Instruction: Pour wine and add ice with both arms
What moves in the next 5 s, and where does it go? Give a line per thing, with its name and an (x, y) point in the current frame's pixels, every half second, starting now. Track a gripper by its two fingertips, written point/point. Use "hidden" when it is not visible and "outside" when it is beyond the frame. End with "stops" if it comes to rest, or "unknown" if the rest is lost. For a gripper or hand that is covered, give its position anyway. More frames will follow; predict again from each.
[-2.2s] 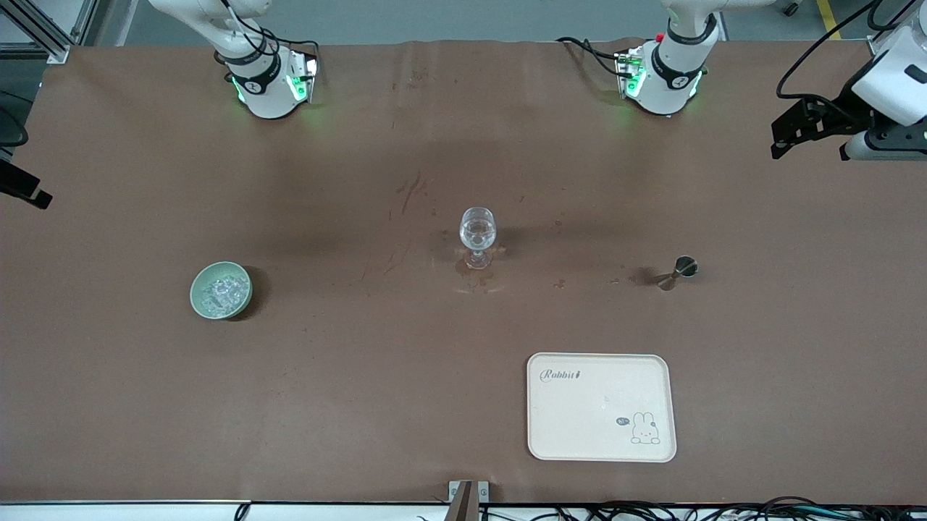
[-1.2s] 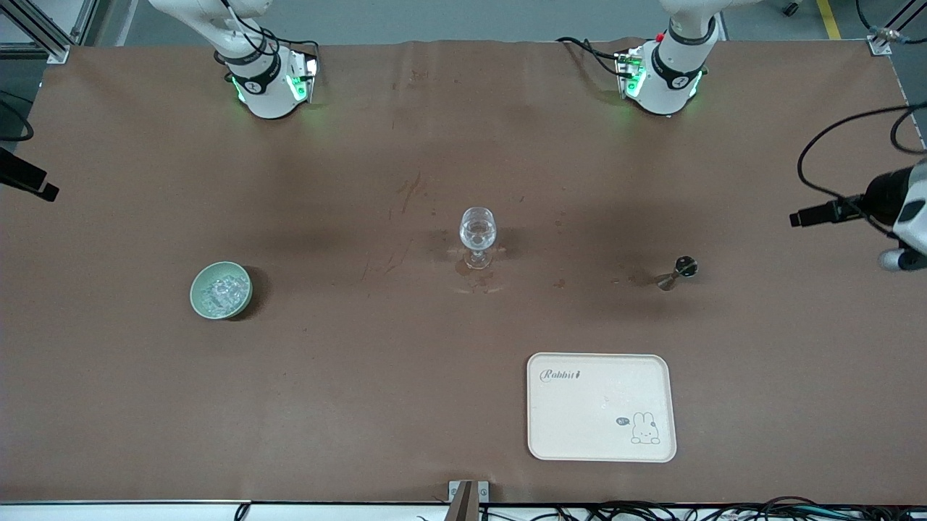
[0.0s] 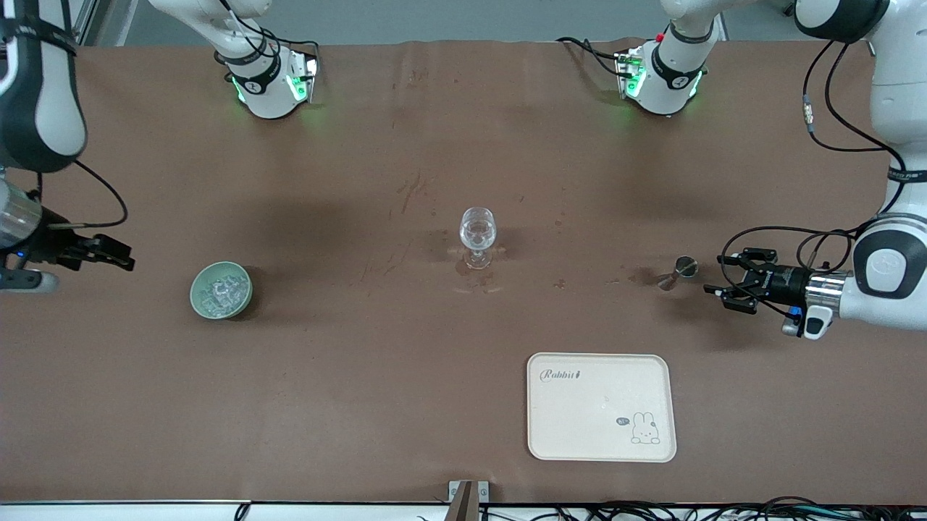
metal jigger: (678, 274) (678, 274) (678, 274) (678, 274) (678, 274) (678, 274) (677, 274) (667, 272) (648, 269) (616, 262) (577, 249)
robot's left gripper: (705, 287)/(717, 260) (690, 295)/(699, 267) (682, 296)/(689, 268) (672, 291)/(680, 265) (665, 286)/(673, 265) (665, 284)/(671, 266) (666, 280)/(670, 270) (662, 275)/(665, 267) (637, 273)/(641, 266) (609, 268)/(613, 261) (567, 257)/(570, 248)
robot's right gripper: (79, 265)/(129, 266) (132, 282)/(176, 279) (149, 281)/(192, 277) (169, 288)/(210, 283) (188, 289)/(224, 285) (204, 289)/(230, 285) (208, 290)/(229, 287) (209, 291)/(228, 288) (211, 290)/(227, 288) (209, 286)/(220, 284) (147, 276)/(160, 276)

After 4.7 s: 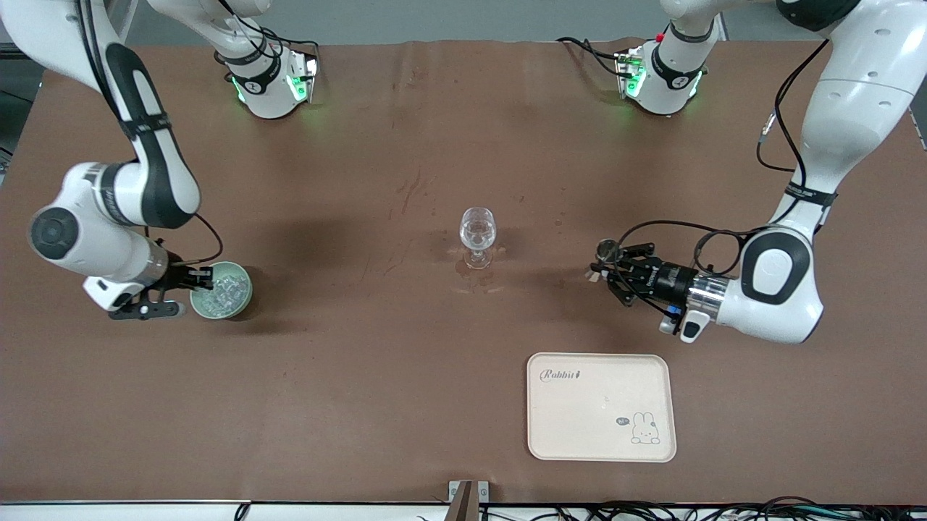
metal jigger: (601, 259) (564, 244) (527, 224) (506, 212) (498, 209) (494, 208) (493, 211) (491, 212) (538, 261) (607, 321) (648, 367)
robot's left gripper: (592, 265)/(596, 257) (555, 253)/(559, 244) (520, 236)/(524, 227) (507, 224)/(511, 215) (502, 224)/(506, 215) (503, 223)/(507, 215) (503, 226)/(506, 217) (491, 223)/(494, 214) (534, 269)/(537, 258) (598, 332)/(599, 321) (641, 378)/(638, 367)
robot's right gripper: (197, 286)/(209, 285) (105, 261)/(119, 262) (23, 209)/(41, 212) (13, 207)/(31, 210) (14, 215)/(32, 218) (17, 215)/(35, 217) (19, 214)/(37, 216) (21, 213)/(39, 215) (87, 205)/(103, 208) (283, 193)/(298, 197) (423, 191)/(436, 195)

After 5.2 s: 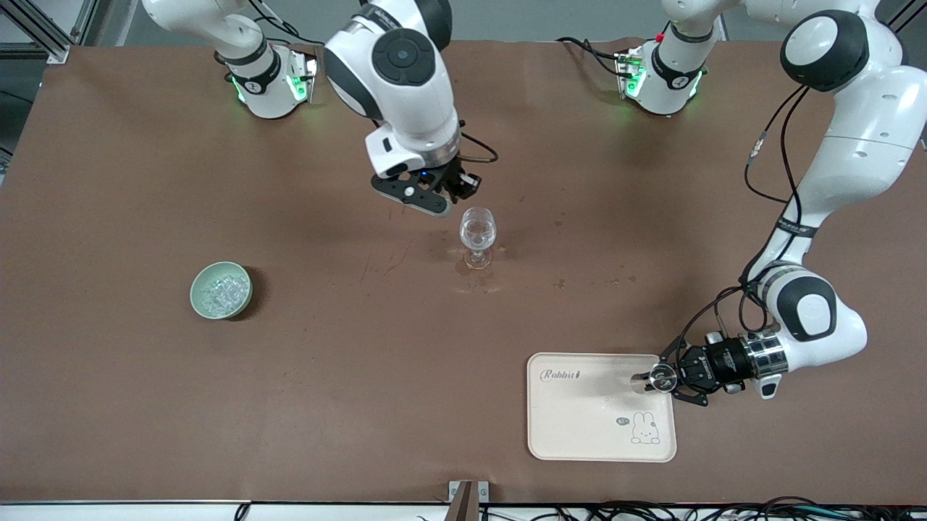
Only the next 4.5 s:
robot's left gripper: (646, 389)/(642, 379) (638, 394)/(634, 385) (631, 394)/(626, 381) (663, 406)/(649, 365) (700, 356)/(704, 316) (728, 321)/(745, 284) (743, 274)/(788, 255) (756, 208)/(821, 205) (765, 162)/(828, 164) (769, 155)/(834, 158)
robot's right gripper: (442, 193)/(455, 198) (457, 211)/(470, 216) (463, 215)/(476, 220) (469, 217)/(481, 221) (469, 217)/(481, 221) (466, 216)/(484, 222) (448, 212)/(490, 228) (326, 226)/(373, 249) (141, 231)/(194, 256) (17, 219)/(79, 236)

